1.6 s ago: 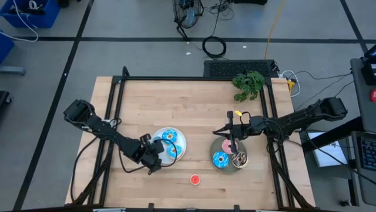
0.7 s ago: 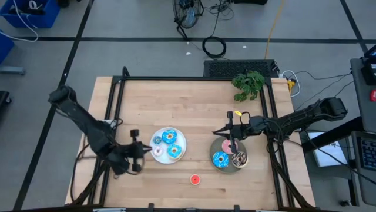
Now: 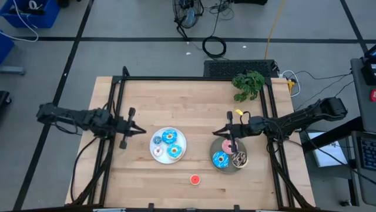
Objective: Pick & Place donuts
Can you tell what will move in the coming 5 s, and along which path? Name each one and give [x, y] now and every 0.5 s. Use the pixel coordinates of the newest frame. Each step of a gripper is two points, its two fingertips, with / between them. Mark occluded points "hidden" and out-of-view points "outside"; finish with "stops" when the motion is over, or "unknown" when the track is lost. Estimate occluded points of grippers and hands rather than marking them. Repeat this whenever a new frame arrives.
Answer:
small red donut: [195, 180] [195, 180] [195, 180] hidden hidden hidden hidden hidden [196, 181] hidden [172, 154]
robot's right gripper: [212, 132]/[212, 132] [200, 146]/[200, 146] [187, 161]/[187, 156] [191, 179]/[190, 168] [192, 179]/[192, 169] [193, 178]/[193, 168] [195, 181]/[194, 172] [196, 180]/[196, 171] [196, 178]/[196, 174] [191, 172]/[191, 172] [170, 153]/[170, 153]

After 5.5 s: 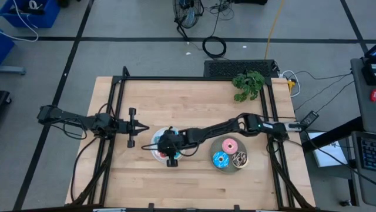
robot's left gripper: [150, 128]/[150, 129] [150, 127]/[150, 128] [150, 127]/[150, 128] [150, 130]/[150, 131] [148, 147]/[148, 147] [153, 150]/[152, 151] [162, 157]/[161, 158] [167, 156]/[167, 157] [167, 156]/[167, 157] [169, 159]/[168, 159] [152, 133]/[152, 134]
robot's right gripper: [162, 153]/[162, 152] [164, 154]/[164, 154] [164, 156]/[163, 151] [166, 156]/[166, 151] [165, 156]/[165, 150] [163, 155]/[163, 150] [164, 154]/[164, 148] [166, 154]/[166, 149] [166, 154]/[166, 148] [166, 154]/[166, 148] [185, 150]/[185, 150]

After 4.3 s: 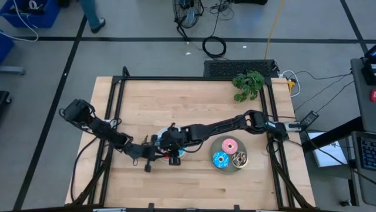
robot's left gripper: [167, 156]/[167, 157] [163, 150]/[163, 151] [138, 115]/[138, 115] [138, 109]/[138, 109] [141, 102]/[141, 102] [143, 106]/[143, 106] [144, 110]/[144, 110] [148, 116]/[148, 116] [149, 117]/[149, 118] [150, 121]/[150, 121] [150, 117]/[150, 117]
robot's right gripper: [165, 153]/[165, 148] [173, 151]/[173, 148] [204, 137]/[204, 137] [224, 129]/[224, 129] [232, 126]/[232, 126] [236, 123]/[236, 123] [240, 122]/[240, 122] [237, 124]/[237, 124] [236, 118]/[236, 118] stops

